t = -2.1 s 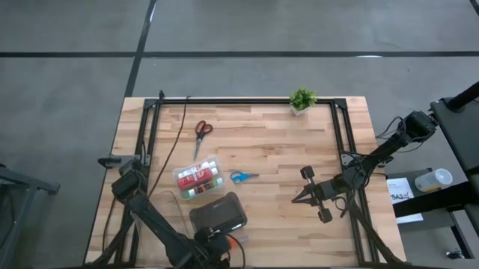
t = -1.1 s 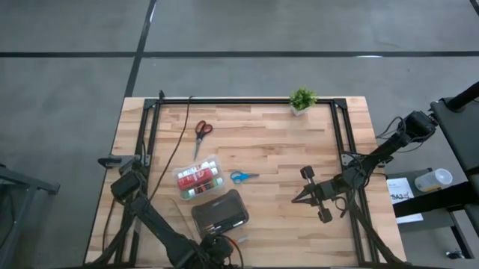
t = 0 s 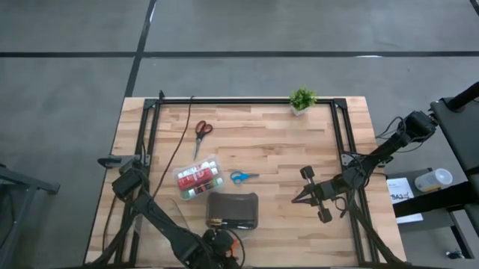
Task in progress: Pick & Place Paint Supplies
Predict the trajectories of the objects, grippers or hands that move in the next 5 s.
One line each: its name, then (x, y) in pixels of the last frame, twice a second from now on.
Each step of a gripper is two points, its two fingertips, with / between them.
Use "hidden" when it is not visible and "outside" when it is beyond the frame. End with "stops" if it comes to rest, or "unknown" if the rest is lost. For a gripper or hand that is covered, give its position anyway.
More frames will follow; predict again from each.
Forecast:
orange scissors: (234, 244) (233, 244) (233, 243) (233, 243) (232, 243) (233, 247) (236, 252) stops
robot's left gripper: (231, 250)/(239, 260) (229, 253)/(236, 264) (229, 251)/(236, 262) (228, 252)/(231, 256) (227, 253)/(228, 253) (231, 257)/(231, 257) (236, 254)/(236, 254) (227, 252)/(229, 255) (225, 248)/(228, 253) (230, 253)/(233, 258) (232, 257)/(234, 262)

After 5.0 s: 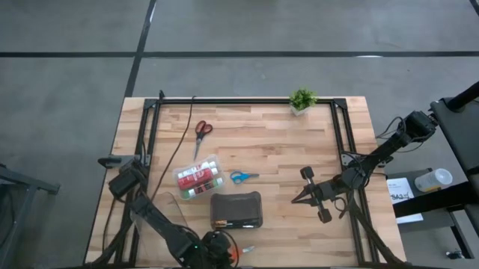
orange scissors: (237, 253) (235, 251) (231, 245) (230, 245) (229, 246) (229, 247) (226, 244) (222, 241) stops
robot's left gripper: (232, 257)/(234, 262) (228, 250)/(231, 255) (220, 242)/(223, 247) (222, 246)/(226, 251) (220, 244)/(224, 248) (229, 253)/(232, 258) (224, 251)/(227, 256) (214, 240)/(217, 245) stops

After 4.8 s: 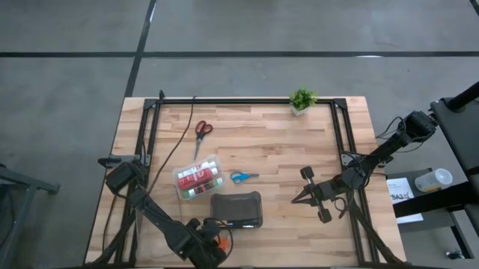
orange scissors: (222, 241) (221, 242) (220, 242) (218, 242) (216, 242) (217, 246) (217, 249) (215, 252) stops
robot's left gripper: (214, 239)/(217, 244) (212, 240)/(216, 245) (207, 239)/(211, 244) (204, 238)/(207, 242) (205, 239)/(205, 239) (207, 241)/(207, 241) (218, 247)/(218, 248) (216, 239)/(216, 239) (214, 234)/(215, 236) (216, 231)/(219, 240) (211, 242)/(215, 252)

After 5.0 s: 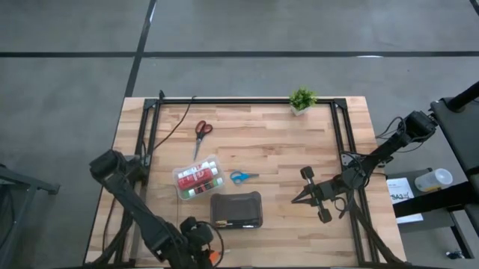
orange scissors: (215, 254) (215, 254) (214, 254) (213, 255) (211, 255) (211, 253) (213, 250) (214, 247) (216, 245) stops
robot's left gripper: (211, 242)/(215, 252) (211, 238)/(215, 248) (210, 253)/(213, 263) (209, 255)/(211, 266) (211, 253)/(212, 263) (207, 251)/(209, 260) (207, 239)/(209, 249) (209, 232)/(210, 242) (209, 234)/(210, 239) (211, 236)/(211, 238) (211, 240)/(211, 241)

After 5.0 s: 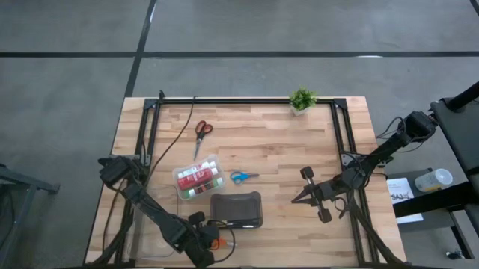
orange scissors: (218, 242) (219, 243) (219, 243) (220, 242) (220, 242) (221, 241) (220, 241) (214, 237) (209, 234) stops
clear plastic tray: (156, 221) (156, 221) (156, 221) (156, 221) (156, 221) (156, 221) (156, 221) (155, 216) stops
robot's left gripper: (211, 240)/(211, 241) (210, 240)/(211, 241) (210, 239)/(211, 241) (210, 237)/(213, 244) (209, 234)/(213, 243) (206, 229)/(211, 236) (203, 229)/(208, 237) (195, 223)/(200, 231) (200, 216)/(204, 224) (204, 218)/(208, 227) (198, 186)/(201, 195)

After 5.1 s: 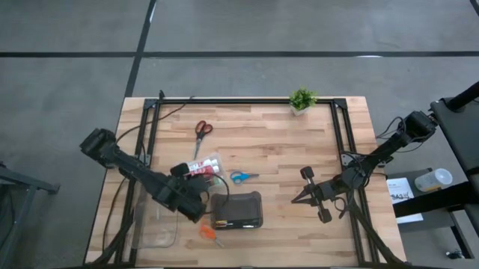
clear container of glue sticks: (200, 175) (200, 174) (200, 168) (202, 156) (204, 146) (204, 142) (204, 138) (208, 136) (212, 135) stops
red and black scissors: (201, 137) (201, 137) (201, 137) (202, 135) (202, 133) (202, 130) (201, 128) stops
robot's left gripper: (196, 183)/(199, 192) (198, 190)/(201, 198) (197, 178)/(201, 186) (201, 165)/(203, 173) (204, 148)/(207, 156) (217, 139)/(223, 143) (228, 134)/(233, 138) (240, 128)/(246, 133) (238, 135)/(242, 141) (215, 173)/(217, 182) (211, 208)/(211, 217)

